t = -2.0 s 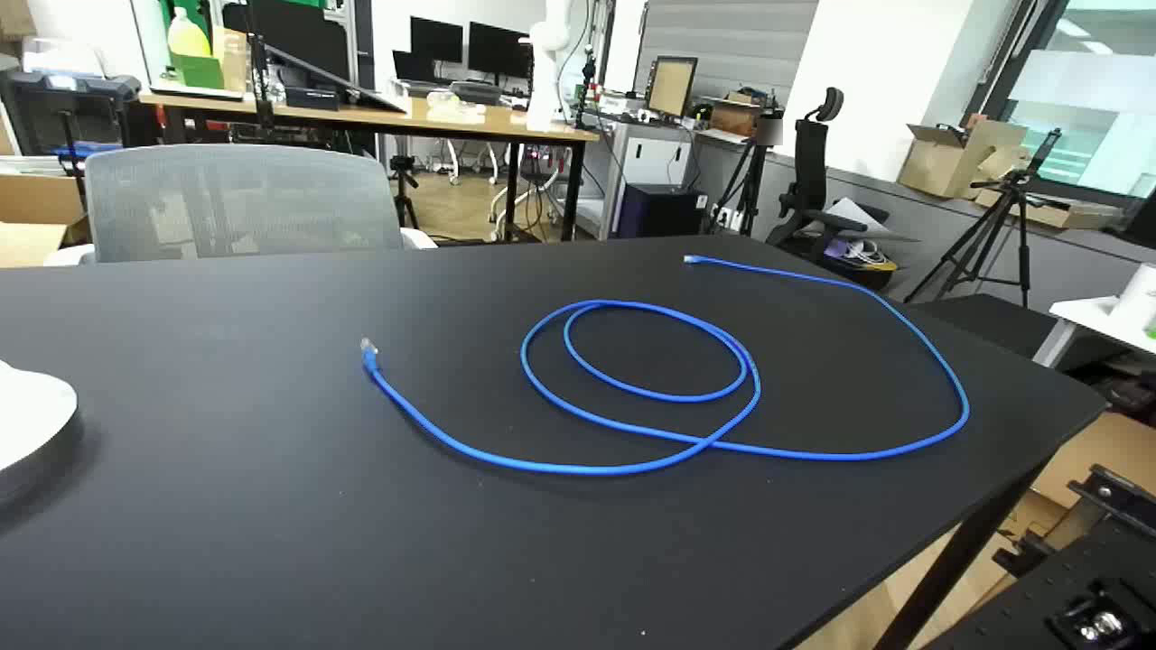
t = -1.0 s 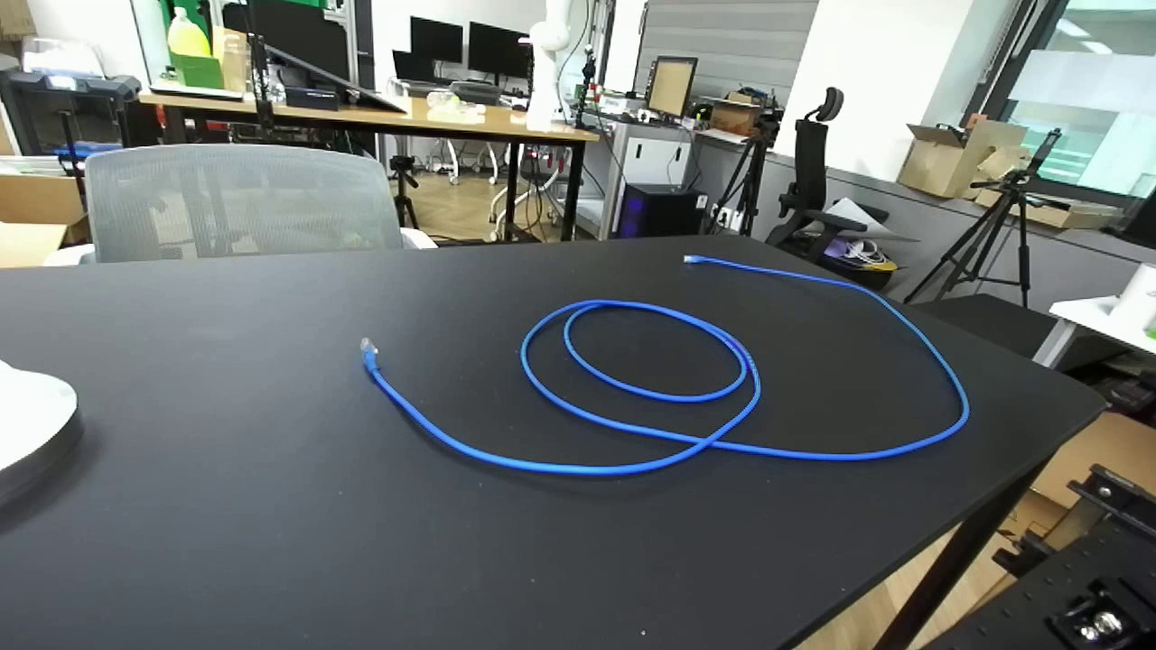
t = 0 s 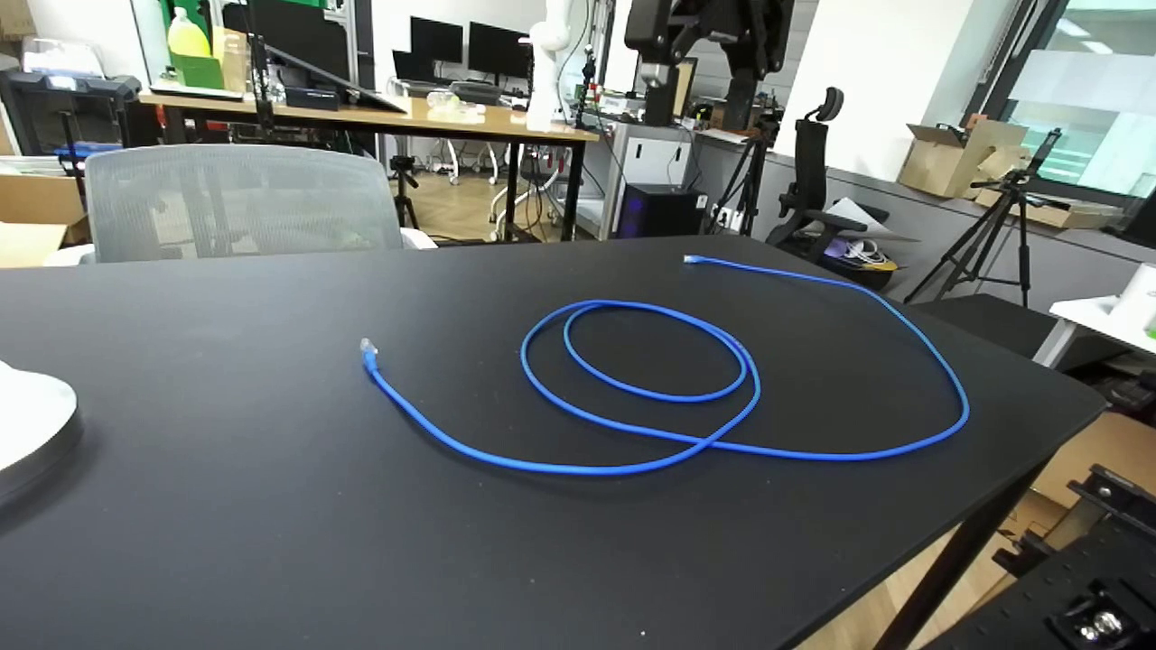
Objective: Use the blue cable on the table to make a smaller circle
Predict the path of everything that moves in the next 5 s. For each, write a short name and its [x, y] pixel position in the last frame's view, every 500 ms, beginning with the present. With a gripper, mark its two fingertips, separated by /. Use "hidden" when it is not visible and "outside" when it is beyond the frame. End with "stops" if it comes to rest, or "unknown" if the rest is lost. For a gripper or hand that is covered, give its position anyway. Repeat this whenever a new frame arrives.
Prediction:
blue ethernet cable: [676, 372] [676, 372] [676, 372] [676, 372] [676, 372] [676, 372] [676, 372] [674, 372] [666, 368] [657, 353] [672, 341]
gripper: [729, 127]/[661, 123] [711, 135]/[637, 131] [657, 206]/[576, 211] [620, 286]/[538, 297] [632, 294]/[553, 309] [618, 345]/[545, 371] [575, 368]/[517, 397] [542, 379]/[520, 390] [518, 380]/[514, 381] [516, 272]/[510, 272] [592, 160]/[587, 158]

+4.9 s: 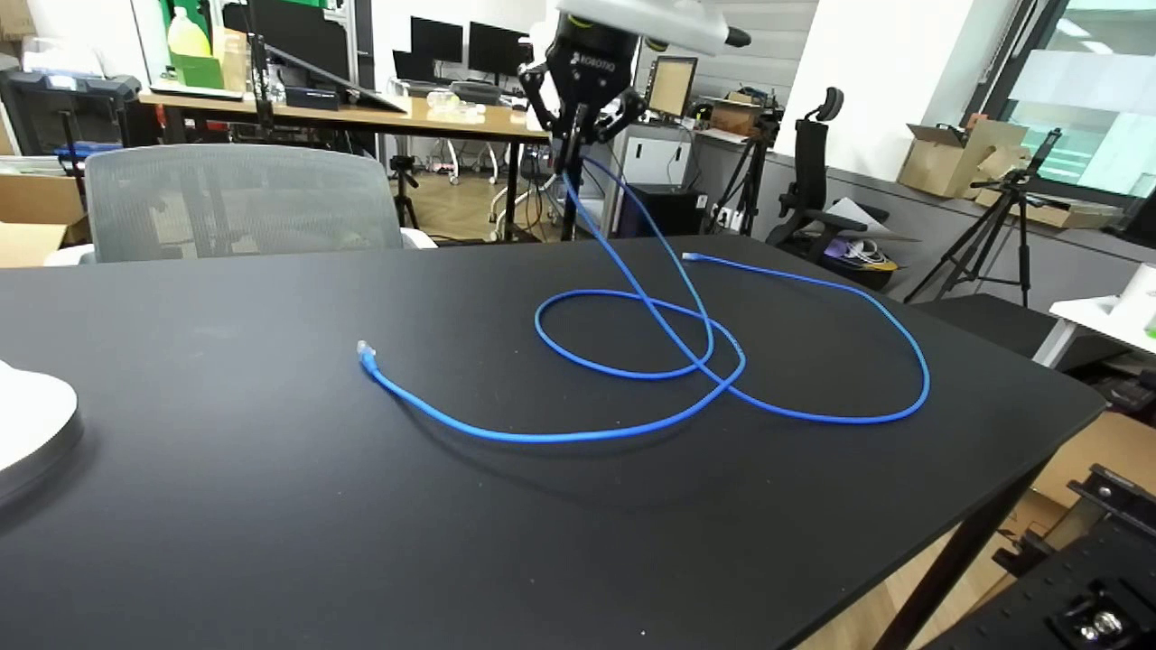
blue ethernet cable: [652, 336] [727, 354] [803, 373] [816, 382] [821, 390] stops
gripper: [562, 175]/[557, 174] [684, 177]/[679, 176] [764, 246]/[760, 245] [751, 301]/[746, 298] [725, 318]/[687, 300] [645, 315]/[564, 291] [604, 353]/[509, 342] [688, 401]/[603, 410] [729, 369]/[667, 402] [657, 346]/[585, 370] [621, 366]/[548, 382]

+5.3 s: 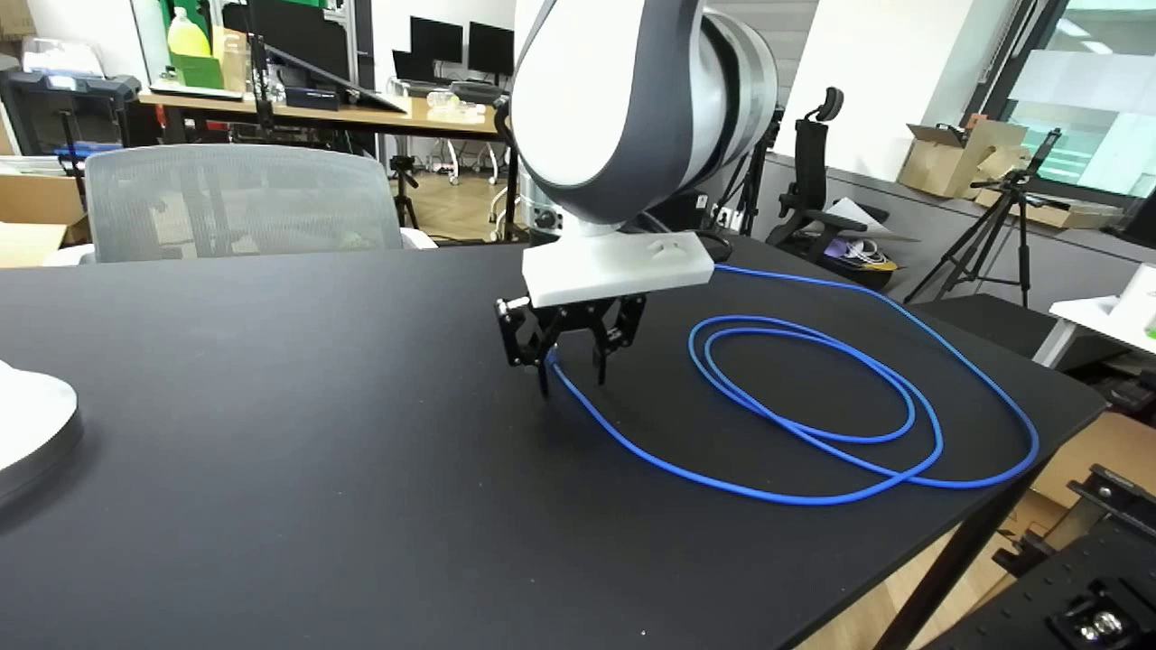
blue ethernet cable: [822, 392] [820, 392] [825, 393] [843, 382] [856, 379] [861, 386] [857, 392] [842, 389] [809, 378] [775, 367] [726, 367]
gripper: [595, 376]/[543, 387] [559, 377]/[548, 379] [567, 378]/[563, 379] [648, 291]/[644, 291] [765, 276]/[760, 275] [788, 303]/[784, 302] [792, 340]/[789, 338] [745, 349]/[742, 347] [713, 336]/[710, 334] [638, 327]/[636, 325] [562, 331]/[558, 330]

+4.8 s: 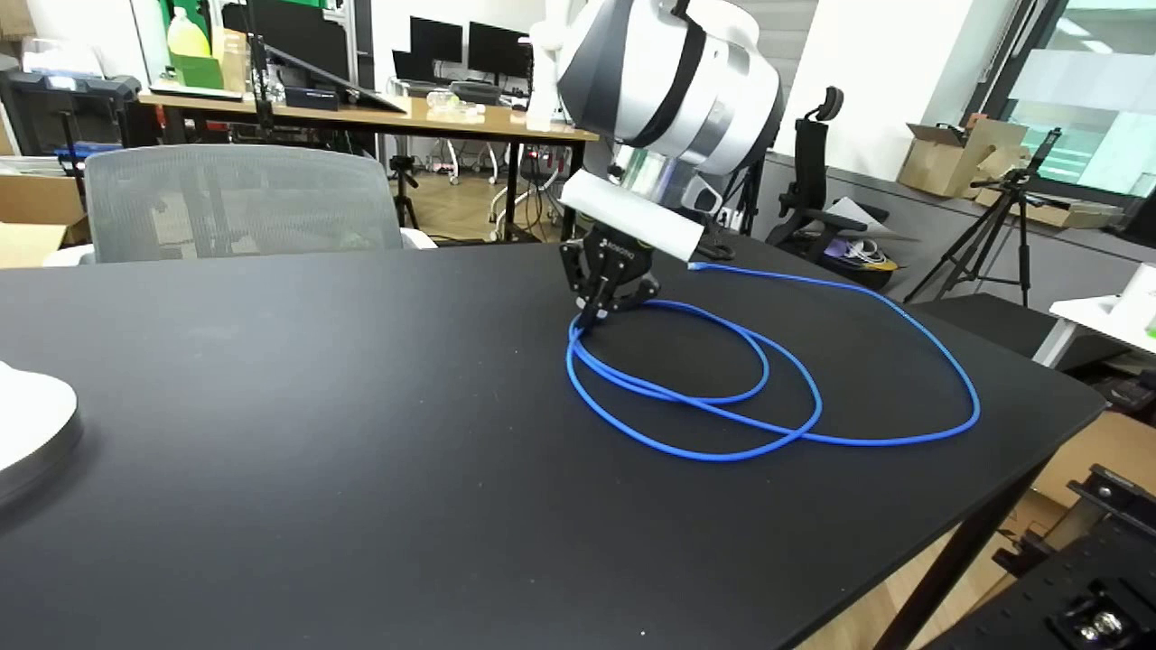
blue ethernet cable: [741, 367] [706, 367] stops
gripper: [589, 329]/[585, 327] [544, 334]/[538, 332] [588, 304]/[545, 292] [729, 241]/[654, 229] [782, 233]/[713, 219] [778, 235]/[710, 221] [769, 207]/[710, 205] [827, 183]/[774, 180] [842, 183]/[792, 184] [855, 175]/[818, 189] [845, 179]/[818, 196]

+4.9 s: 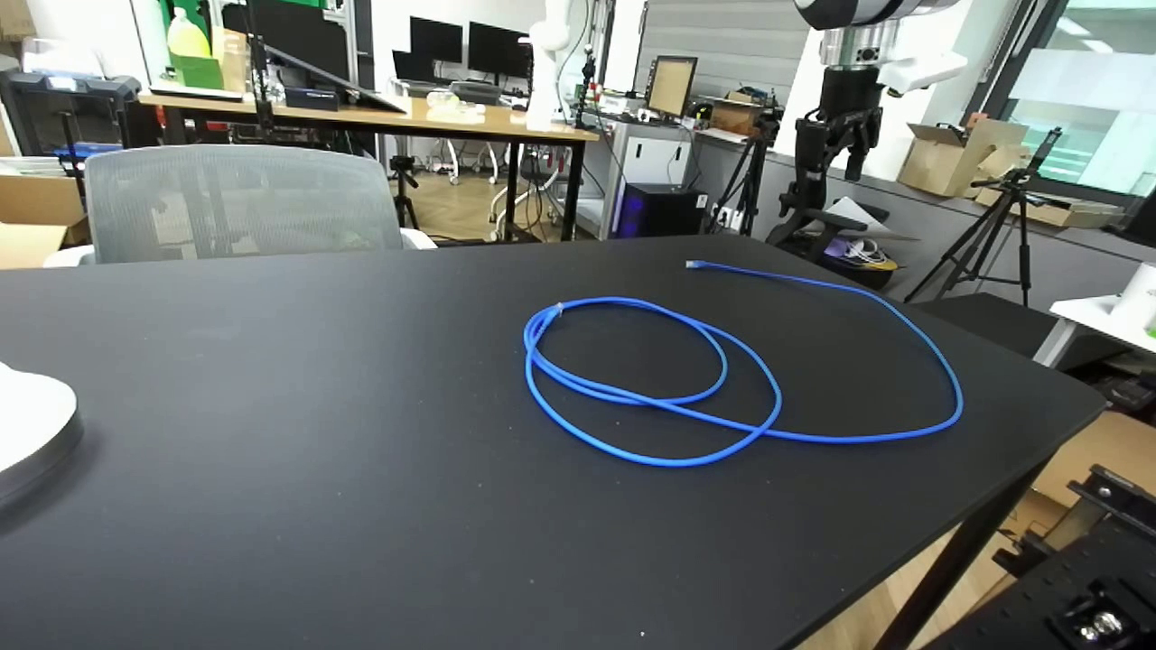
gripper: [850, 179]/[817, 194] [827, 191]/[819, 211] [832, 233]/[828, 247] [836, 240]/[829, 252] [839, 266]/[827, 278] [843, 284]/[828, 294] [841, 288]/[833, 293] [833, 289]/[832, 290] [809, 281]/[808, 282] [788, 255]/[788, 256] [769, 253]/[769, 254]

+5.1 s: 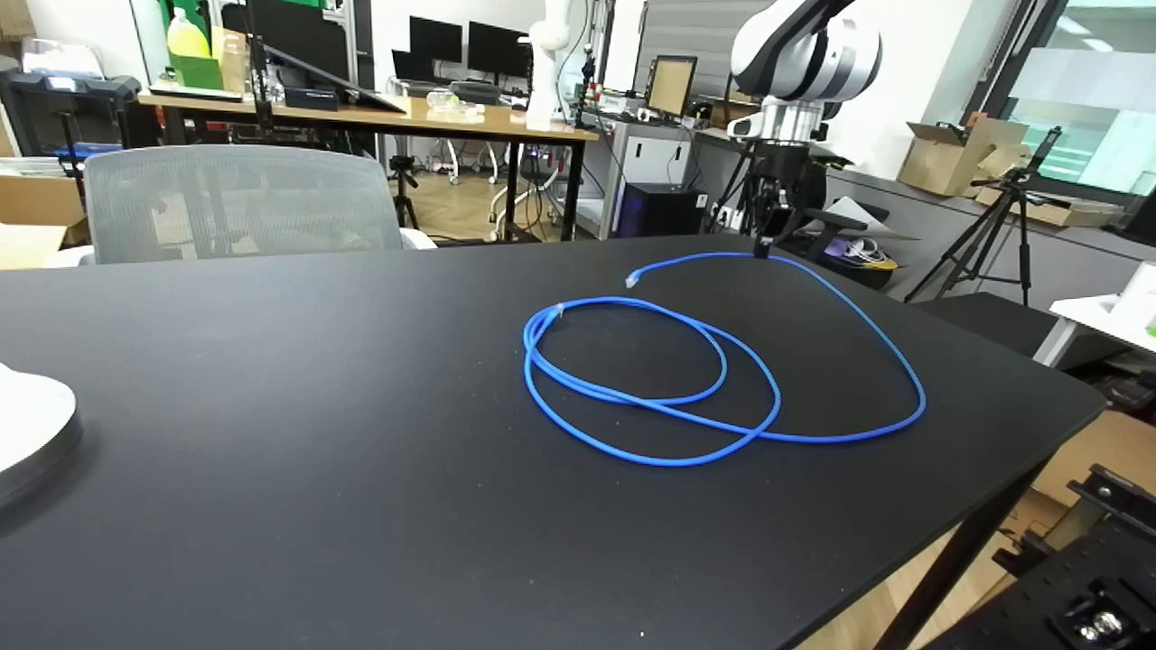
blue ethernet cable: [692, 363] [690, 367] [699, 372] [703, 371] [693, 369] [692, 367] [689, 367] [690, 367] [690, 368] [671, 367] [662, 371]
gripper: [760, 258]/[761, 258] [724, 271]/[726, 272] [739, 278]/[741, 279] [741, 269]/[744, 270] [700, 263]/[703, 263] [687, 266]/[692, 266] [679, 263]/[683, 263] [683, 263]/[687, 263] [685, 267]/[689, 267] [613, 262]/[617, 263] [570, 274]/[573, 275]

